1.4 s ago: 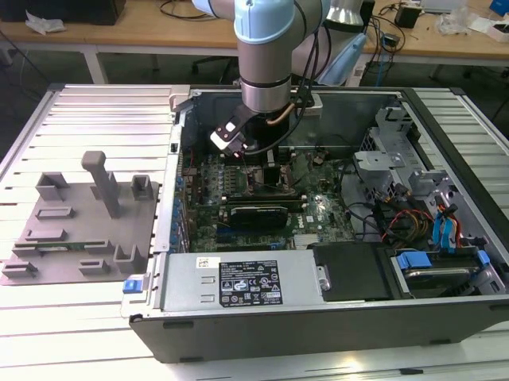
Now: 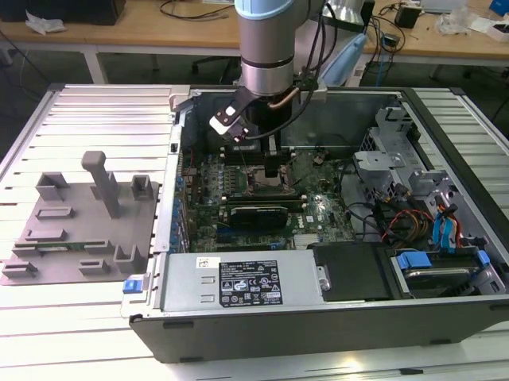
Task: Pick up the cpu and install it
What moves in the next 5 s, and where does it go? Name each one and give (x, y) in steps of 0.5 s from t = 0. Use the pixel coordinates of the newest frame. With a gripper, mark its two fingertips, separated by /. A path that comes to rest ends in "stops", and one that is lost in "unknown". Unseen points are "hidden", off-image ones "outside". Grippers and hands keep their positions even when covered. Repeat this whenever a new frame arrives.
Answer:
gripper: (271, 179)/(269, 163) (271, 171)/(270, 167) (268, 168)/(268, 167) (268, 168)/(268, 168) (269, 171)/(269, 170) (268, 170)/(268, 170) (267, 171)/(267, 170) (267, 172)/(266, 172) stops

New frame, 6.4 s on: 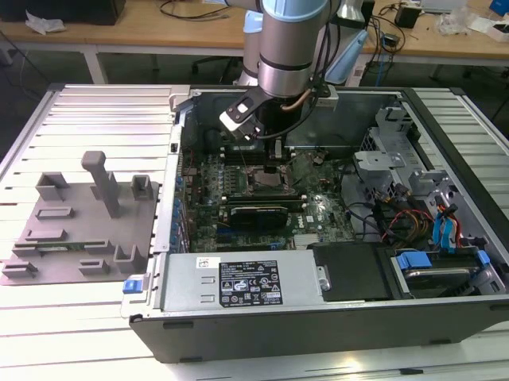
gripper: (270, 172)/(270, 172) (270, 172)/(270, 172) (270, 169)/(270, 169) (270, 165)/(270, 165) (271, 159)/(271, 159) (272, 151)/(272, 151) (273, 147)/(273, 147) (280, 147)/(280, 147) (293, 147)/(293, 147) (308, 147)/(308, 146) (324, 146)/(324, 146)

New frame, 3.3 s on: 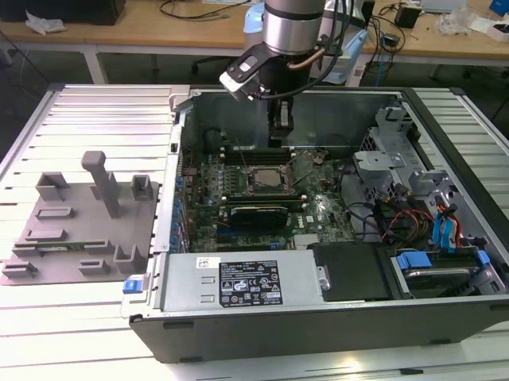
gripper: (275, 147)/(275, 147) (287, 147)/(287, 147) (301, 147)/(301, 147) (317, 146)/(317, 146) (325, 146)/(325, 146) (324, 149)/(324, 149) (323, 156)/(323, 156) (321, 161)/(321, 161) (320, 164)/(320, 164) (320, 164)/(320, 164) (315, 164)/(315, 164)

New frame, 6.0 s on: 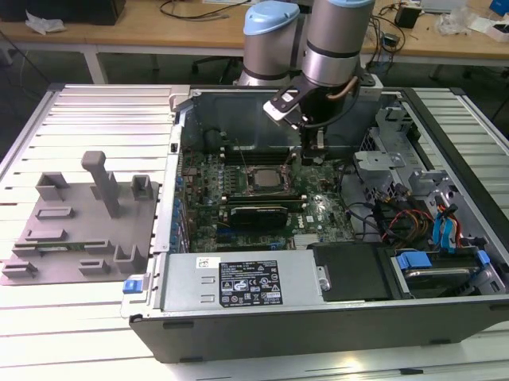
metal CPU socket retention frame: (292, 165) (286, 168) (279, 172) (273, 175) (268, 178) stops
gripper: (304, 164)/(304, 164) (297, 164)/(297, 164) (291, 164)/(290, 164) (284, 165)/(284, 164) (280, 165)/(280, 165) stops

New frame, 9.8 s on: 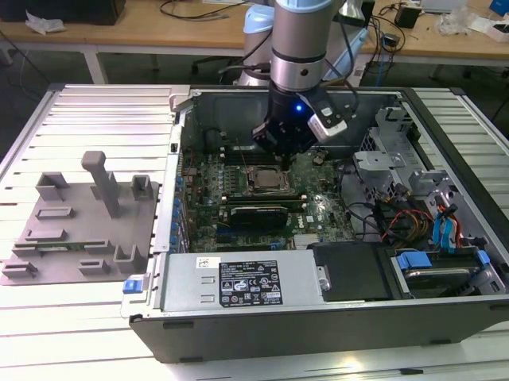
gripper: (284, 169)/(283, 169) (280, 171)/(279, 171) (271, 173)/(271, 173) (261, 177)/(261, 177) (254, 181)/(253, 181) (252, 182)/(252, 182) (252, 182)/(252, 183) (252, 183)/(252, 183) (253, 181)/(252, 181) (253, 175)/(253, 175) (253, 170)/(253, 170)

